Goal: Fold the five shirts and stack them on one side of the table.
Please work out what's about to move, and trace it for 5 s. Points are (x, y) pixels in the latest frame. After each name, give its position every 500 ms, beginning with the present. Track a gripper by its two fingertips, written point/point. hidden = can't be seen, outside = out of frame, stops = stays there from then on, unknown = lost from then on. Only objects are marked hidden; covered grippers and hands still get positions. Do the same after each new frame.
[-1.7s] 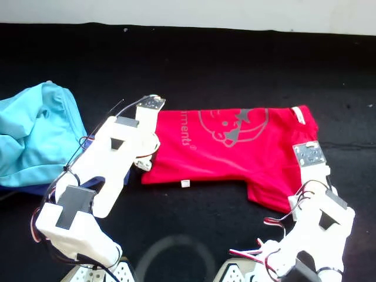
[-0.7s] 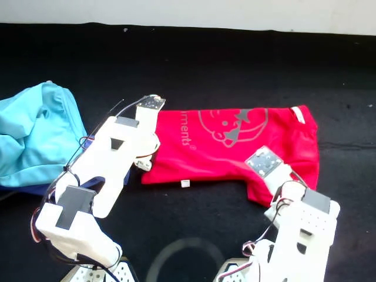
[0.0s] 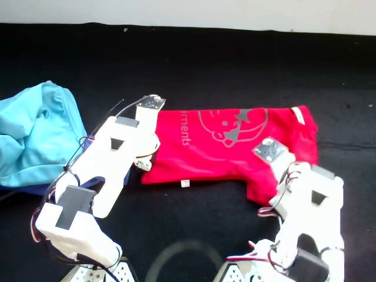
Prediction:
red printed shirt: (237, 150) (237, 150) (237, 150) (237, 150) (237, 150) (234, 147) (229, 142) stops
right gripper: (280, 205)/(297, 192) (282, 202)/(297, 189) (284, 198)/(297, 186) (282, 205)/(290, 197) (284, 202)/(289, 197) (288, 178)/(294, 173) (283, 146)/(288, 141) (265, 131)/(272, 126) (246, 137)/(256, 131) (229, 145)/(241, 139) (237, 149)/(249, 145)

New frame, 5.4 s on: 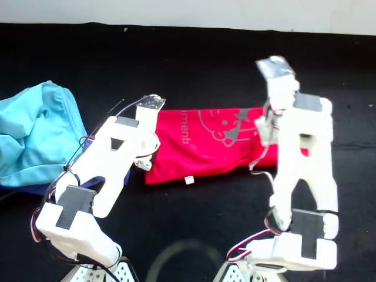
red printed shirt: (227, 142) (227, 142) (227, 142) (227, 142) (227, 142) (227, 142) (227, 142) (225, 142) (214, 142) (208, 140) (224, 136)
left gripper: (150, 163)/(142, 161) (150, 163)/(142, 161) (150, 163)/(142, 161) (150, 163)/(142, 161) (150, 163)/(142, 161) (150, 158)/(140, 156) (152, 140)/(135, 139) (158, 146)/(131, 145) (142, 145)/(128, 144) (141, 138)/(136, 137) (200, 128)/(195, 126)
right gripper: (262, 139)/(274, 135) (273, 143)/(285, 140) (281, 143)/(292, 140) (276, 141)/(287, 138) (266, 142)/(277, 139) (266, 140)/(277, 137) (270, 138)/(283, 135) (273, 153)/(287, 150) (271, 182)/(285, 180) (282, 208)/(296, 210) (284, 213)/(298, 216)

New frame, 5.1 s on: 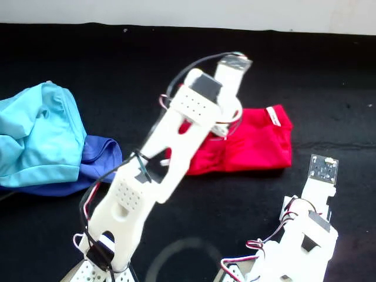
red printed shirt: (227, 136) (240, 133) (244, 136) (245, 135) (249, 132) (248, 132) (247, 135) (247, 134) (251, 133) stops
left gripper: (212, 126)/(207, 123) (241, 126)/(236, 123) (253, 136)/(247, 133) (255, 132)/(250, 129) (263, 120)/(257, 117) (258, 121)/(253, 118) (257, 131)/(251, 128) (255, 126)/(250, 123) (265, 128)/(259, 125) (266, 129)/(256, 123) (263, 128)/(249, 119)

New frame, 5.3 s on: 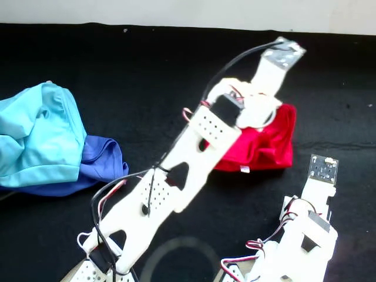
red printed shirt: (250, 137) (250, 139) (251, 142) (251, 144) (254, 145) (253, 145) (250, 144) (249, 144) (247, 143) stops
left gripper: (261, 127)/(245, 116) (265, 142)/(250, 130) (268, 156)/(254, 144) (272, 171)/(258, 158) (266, 142)/(252, 130) (258, 131)/(244, 120) (233, 129)/(221, 120) (226, 130)/(215, 121) (213, 132)/(203, 125) (199, 126)/(188, 120) (182, 129)/(169, 124)
right gripper: (284, 214)/(298, 217) (294, 220)/(306, 225) (303, 225)/(314, 233) (312, 231)/(321, 241) (312, 231)/(321, 241) (312, 231)/(321, 241) (312, 231)/(321, 241) (312, 231)/(321, 241) (312, 228)/(322, 238) (305, 210)/(318, 218) (288, 175)/(307, 179)

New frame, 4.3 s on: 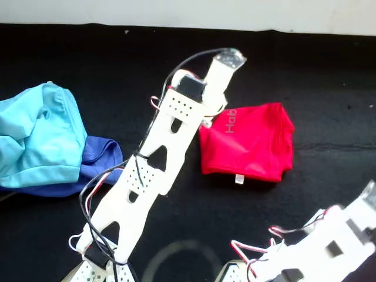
red printed shirt: (246, 142) (246, 142) (246, 142) (246, 142) (246, 142) (247, 141) (248, 140) (248, 140) (249, 140) (251, 137) (252, 136)
left gripper: (206, 125)/(195, 118) (189, 128)/(177, 123) (162, 133)/(149, 129) (135, 154)/(122, 152) (132, 163)/(120, 162) (132, 164)/(120, 163) (132, 164)/(120, 163) (132, 164)/(120, 163) (129, 162)/(117, 161) (123, 156)/(111, 156) (106, 149)/(94, 151)
right gripper: (312, 223)/(323, 234) (295, 189)/(311, 195) (273, 168)/(298, 169) (269, 175)/(297, 174) (264, 179)/(290, 177) (275, 160)/(292, 161) (281, 160)/(293, 162) (286, 162)/(296, 164) (290, 143)/(302, 146) (288, 120)/(303, 123) (291, 98)/(308, 101)

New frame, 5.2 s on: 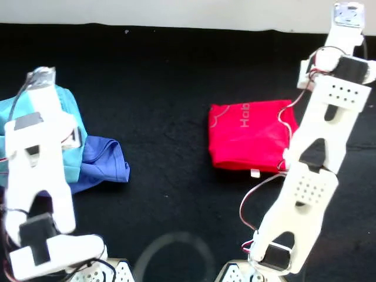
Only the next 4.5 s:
red printed shirt: (252, 136) (251, 136) (251, 136) (251, 136) (265, 133) (281, 129) (298, 125) (316, 113) (321, 110) (322, 110)
turquoise shirt: (36, 137) (16, 123) (7, 125) stops
dark blue shirt: (73, 166) (45, 157) (28, 160) stops
left gripper: (82, 145)/(68, 149) (25, 147)/(13, 154) (5, 147)/(0, 153) (35, 134)/(22, 140) (55, 144)/(41, 149) (73, 159)/(59, 163) (90, 174)/(78, 177) (94, 177)/(82, 180) stops
right gripper: (298, 92)/(317, 95) (282, 135)/(306, 137) (271, 152)/(296, 155) (271, 136)/(296, 140) (283, 130)/(303, 134) (298, 127)/(312, 129) (314, 123)/(321, 125) (326, 115)/(332, 117) (330, 110)/(339, 114) (332, 107)/(345, 113)

